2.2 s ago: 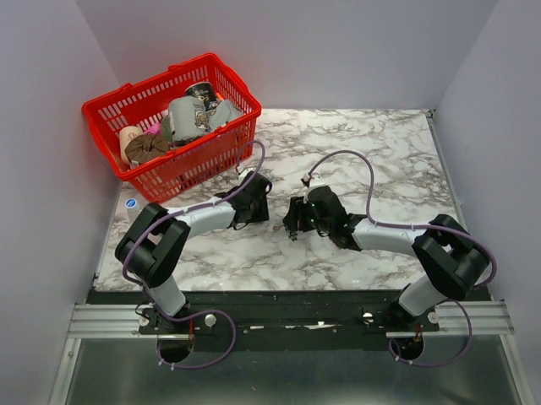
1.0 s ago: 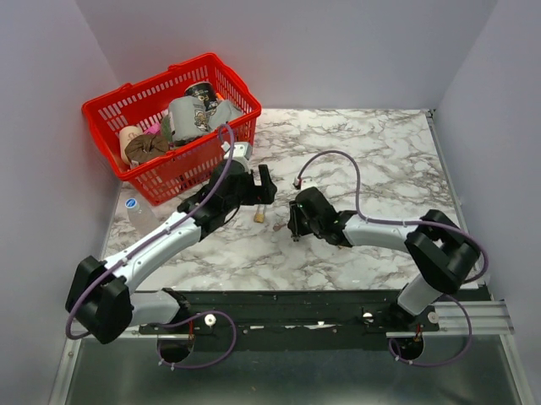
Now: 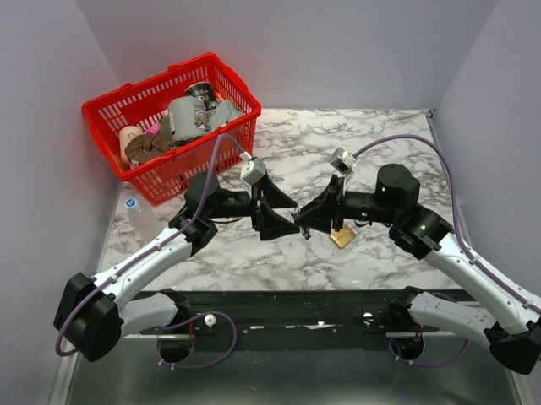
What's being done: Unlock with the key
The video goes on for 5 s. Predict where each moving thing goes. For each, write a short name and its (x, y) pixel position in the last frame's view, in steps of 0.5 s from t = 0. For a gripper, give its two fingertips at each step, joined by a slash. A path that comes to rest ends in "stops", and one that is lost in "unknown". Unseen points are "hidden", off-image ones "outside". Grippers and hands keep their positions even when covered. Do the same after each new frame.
key with dark keychain charm: (304, 229) (308, 231) (310, 231) (310, 232) (310, 231) (312, 230) (311, 234) (306, 244) hidden hidden hidden
robot's left gripper: (298, 205)/(300, 227) (304, 219)/(302, 232) (304, 222)/(303, 229) (304, 218)/(304, 227) (304, 220)/(305, 226) (305, 223)/(305, 223) (307, 232)/(307, 232) (305, 250)/(305, 250) stops
robot's right gripper: (295, 219)/(298, 213) (299, 222)/(301, 216) (302, 221)/(304, 215) (302, 222)/(303, 217) (302, 220)/(303, 215) (302, 219)/(304, 215) (309, 223)/(312, 216) (309, 231)/(311, 225) (305, 244)/(305, 240) (302, 244)/(302, 244) (302, 243)/(302, 243)

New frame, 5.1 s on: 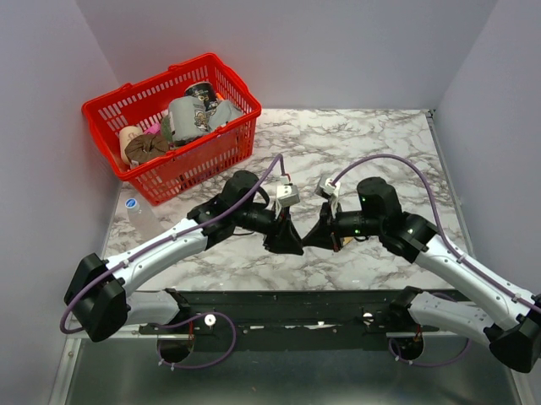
key with dark keychain charm: hidden hidden (306, 233) (304, 240) (302, 247) (299, 254) (292, 263) (282, 265) (269, 272) (267, 273) hidden
robot's left gripper: (304, 244)/(305, 252) (292, 221)/(301, 231) (289, 225)/(298, 215) (290, 229)/(296, 215) (292, 225)/(295, 217) (291, 226)/(293, 222) (287, 231)/(288, 227) (282, 232)/(283, 228) (276, 227)/(278, 218) (245, 220)/(260, 206) (234, 222)/(254, 214)
robot's right gripper: (302, 242)/(302, 242) (307, 230)/(307, 230) (303, 222)/(303, 222) (292, 223)/(292, 223) (286, 223)/(286, 223) (284, 227)/(284, 227) (282, 236)/(282, 236) (281, 239)/(281, 239) (282, 241)/(282, 241) (269, 261)/(275, 251) (258, 273)/(270, 256)

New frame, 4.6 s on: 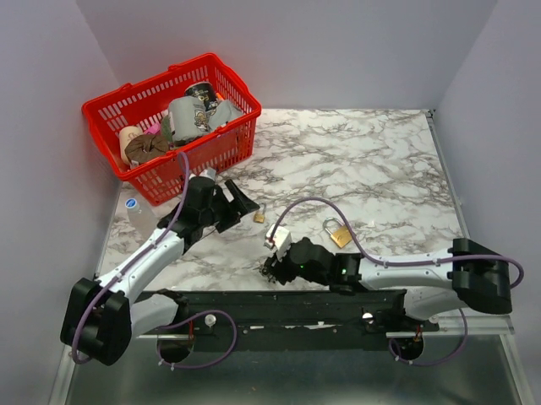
key with dark keychain charm: (267, 273) hidden hidden (281, 263) (283, 254) (281, 251) (280, 251) (281, 250) (281, 244) (281, 240) (280, 244)
robot's left gripper: (241, 218)/(258, 206) (233, 225)/(253, 217) (229, 229)/(249, 220) (236, 244)/(252, 231) (261, 250)/(271, 233) (275, 243)/(278, 222) (283, 236)/(284, 218) (280, 231)/(280, 220) (279, 227)/(279, 227) (276, 222)/(276, 222) (285, 222)/(285, 222)
robot's right gripper: (265, 267)/(275, 253) (257, 274)/(270, 257) (264, 270)/(269, 263) (275, 252)/(276, 251) (278, 240)/(279, 239) (276, 240)/(277, 239) (275, 240)/(276, 240) (277, 242)/(278, 241) (278, 242)/(278, 241) (278, 249)/(291, 238) (278, 242)/(287, 233)

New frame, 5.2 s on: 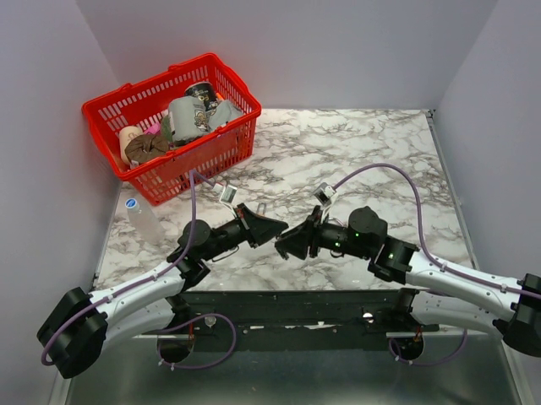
key with dark keychain charm: (281, 248) (281, 246) (278, 248) (274, 246) (273, 244) (273, 245) (272, 243) (294, 228) (314, 227) (319, 231) (317, 236)
robot's left gripper: (288, 224)/(288, 224) (288, 226)/(288, 226) (288, 226)/(288, 226) (286, 223)/(286, 223) (284, 221)/(284, 221) (283, 220)/(283, 220) (282, 220)/(282, 220) (268, 208)/(283, 216) (246, 205)/(270, 209) (239, 217)/(262, 223) (248, 213)/(265, 219)
robot's right gripper: (276, 242)/(281, 236) (277, 240)/(279, 239) (276, 239)/(280, 235) (274, 241)/(278, 236) (269, 241)/(275, 234) (268, 239)/(272, 235) (271, 236)/(271, 236) (294, 221)/(294, 221) (316, 218)/(316, 218) (320, 226)/(320, 226) (318, 231)/(318, 231)

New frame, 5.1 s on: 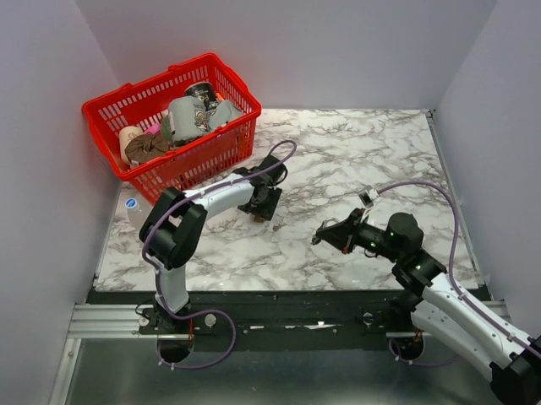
key with dark keychain charm: (316, 237) (316, 240) (308, 244) (285, 250) (276, 247) stops
small brass padlock: (260, 214) (260, 214) (263, 217) (271, 225) (269, 226) (266, 220) (267, 218) (269, 219) (271, 221) stops
robot's left gripper: (249, 212)/(265, 218) (253, 215)/(263, 218) (259, 217)/(266, 218) (269, 226)/(276, 225) (266, 227)/(273, 225) (263, 217)/(269, 216) (264, 216)/(270, 215) (267, 218)/(273, 217) (268, 221)/(275, 220) stops
robot's right gripper: (317, 232)/(317, 232) (317, 233)/(317, 233) (305, 247)/(305, 247) (279, 243)/(279, 243) (271, 241)/(271, 241) (268, 242)/(268, 242) (271, 242)/(271, 242) (272, 244)/(272, 244) (272, 243)/(272, 243) stops

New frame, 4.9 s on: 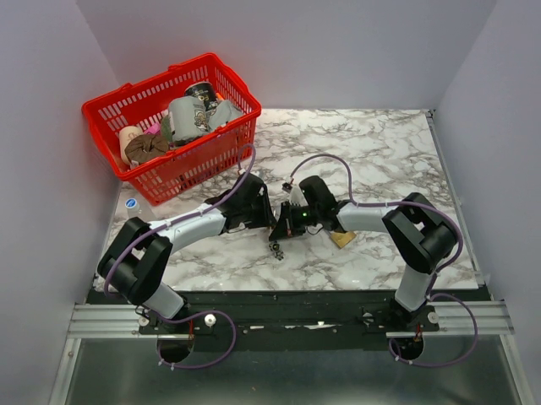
key with dark keychain charm: (276, 248) (277, 249) (278, 250) (277, 250) (277, 250) (277, 250) (277, 249) (277, 246) (276, 241) (277, 231) (276, 227)
small brass padlock: (272, 223) (273, 222) (273, 222) (273, 222) (273, 222) (273, 222) (274, 222) (274, 222) hidden (278, 207) (277, 204)
robot's left gripper: (270, 223)/(276, 222) (270, 222)/(276, 222) (269, 222)/(276, 221) (269, 222)/(276, 221) (269, 222)/(275, 221) (269, 222)/(276, 221) (270, 221)/(276, 221) (270, 220)/(276, 219) (271, 217)/(278, 216) (273, 211)/(280, 210) (276, 205)/(283, 205)
robot's right gripper: (270, 239)/(270, 239) (270, 240)/(270, 240) (272, 241)/(272, 241) (271, 241)/(271, 241) (272, 241)/(272, 241) (272, 240)/(272, 240) (273, 239)/(273, 239) (271, 235)/(271, 235) (274, 229)/(274, 229) (275, 221)/(275, 221) (276, 215)/(276, 215)

